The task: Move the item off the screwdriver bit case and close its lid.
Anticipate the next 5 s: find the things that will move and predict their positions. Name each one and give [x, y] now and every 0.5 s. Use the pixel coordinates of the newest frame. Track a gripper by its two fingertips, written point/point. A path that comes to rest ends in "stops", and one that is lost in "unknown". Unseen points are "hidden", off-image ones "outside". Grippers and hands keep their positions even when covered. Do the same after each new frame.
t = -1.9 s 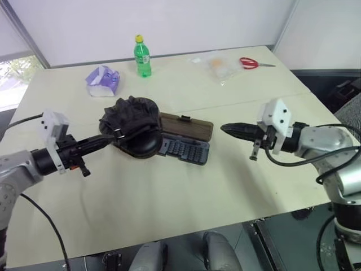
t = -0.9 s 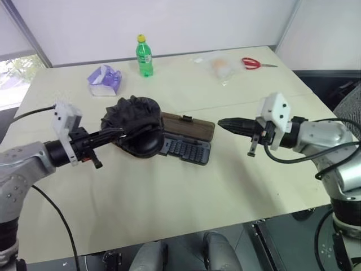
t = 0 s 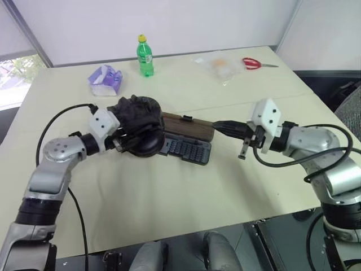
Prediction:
black boxing focus mitt: [134, 126] [134, 124] [115, 119] [44, 136] [28, 145] [37, 144] [39, 145] [36, 147] [34, 147] [33, 148] [30, 151]
left gripper: [135, 116]/[151, 128] [134, 117]/[143, 125] [109, 110]/[117, 114] [38, 128]/[46, 130] [21, 135]/[30, 136] [20, 132]/[41, 132] [38, 127]/[78, 128] [91, 119]/[123, 126] [138, 121]/[154, 135] [152, 128]/[165, 143] [154, 128]/[168, 142]
right gripper: [212, 124]/[212, 126] [212, 127]/[212, 129] [210, 128]/[210, 129] [201, 129]/[201, 131] [196, 131]/[196, 132] [196, 131]/[196, 133] [196, 131]/[196, 132] [203, 124]/[203, 126] [207, 116]/[201, 121] [216, 116]/[204, 120] [221, 114]/[209, 115]

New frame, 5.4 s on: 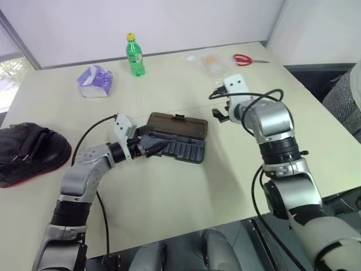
black boxing focus mitt: [28, 153] [28, 153] [28, 153] [28, 153] [28, 153] [28, 153] [28, 153] [28, 153] [34, 148] stops
screwdriver bit case with tinted lid: [174, 137] [174, 137] [175, 138] [184, 151] [186, 155] [187, 158] [189, 164] [193, 174] [198, 173] stops
left gripper: [155, 128]/[170, 142] [153, 128]/[169, 142] [150, 128]/[165, 142] [140, 123]/[157, 137] [139, 121]/[156, 135] [140, 120]/[157, 134] [141, 121]/[157, 134] [141, 121]/[157, 134] [142, 122]/[158, 136] [145, 123]/[160, 137] [149, 129]/[162, 143]
right gripper: [225, 113]/[213, 111] [213, 127]/[203, 125] [204, 130]/[201, 127] [203, 133]/[201, 129] [204, 137]/[203, 134] [205, 142]/[204, 139] [210, 147]/[208, 144] [214, 153]/[213, 150] [220, 155]/[219, 153] [221, 157]/[220, 154] [222, 154]/[217, 147]

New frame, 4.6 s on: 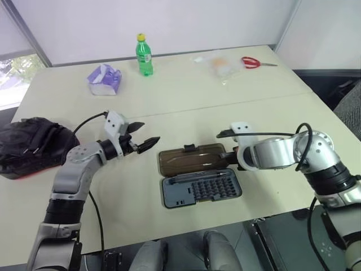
screwdriver bit case with tinted lid: [199, 175] [199, 175] [199, 175] [199, 175] [199, 175] [198, 175] [197, 175] [195, 173] [192, 173] [189, 172] [187, 170]
left gripper: [145, 123]/[160, 137] [151, 131]/[162, 145] [162, 144]/[166, 152] [176, 185]/[175, 187] [179, 194]/[179, 195] [179, 193]/[179, 195] [178, 193]/[178, 195] [174, 190]/[174, 192] [168, 178]/[168, 180] [148, 135]/[149, 137] [152, 138]/[153, 140]
right gripper: [221, 158]/[219, 155] [222, 153]/[217, 146] [226, 144]/[216, 133] [219, 136]/[210, 129] [199, 144]/[189, 144] [196, 147]/[187, 149] [197, 147]/[191, 151] [196, 146]/[194, 150] [195, 145]/[194, 149] [192, 139]/[191, 143] [191, 135]/[191, 139]

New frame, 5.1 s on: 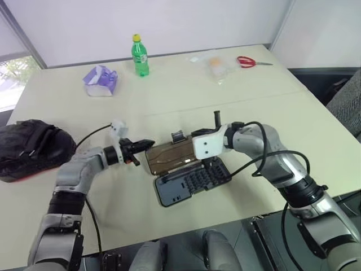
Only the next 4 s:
screwdriver bit case with tinted lid: [187, 170] [188, 167] [190, 168] [196, 179] stops
left gripper: [155, 141]/[155, 143] [163, 148]/[163, 150] [171, 147]/[171, 149] [180, 172]/[180, 174] [180, 179]/[180, 181] [181, 143]/[181, 145] [191, 155]/[191, 157] [194, 159]/[194, 161] [194, 161]/[193, 163]
right gripper: [191, 134]/[191, 138] [193, 123]/[195, 148] [232, 120]/[231, 147] [244, 124]/[241, 150] [231, 138]/[228, 165] [217, 158]/[212, 176] [199, 197]/[198, 200] [197, 189]/[196, 192] [196, 188]/[195, 190]

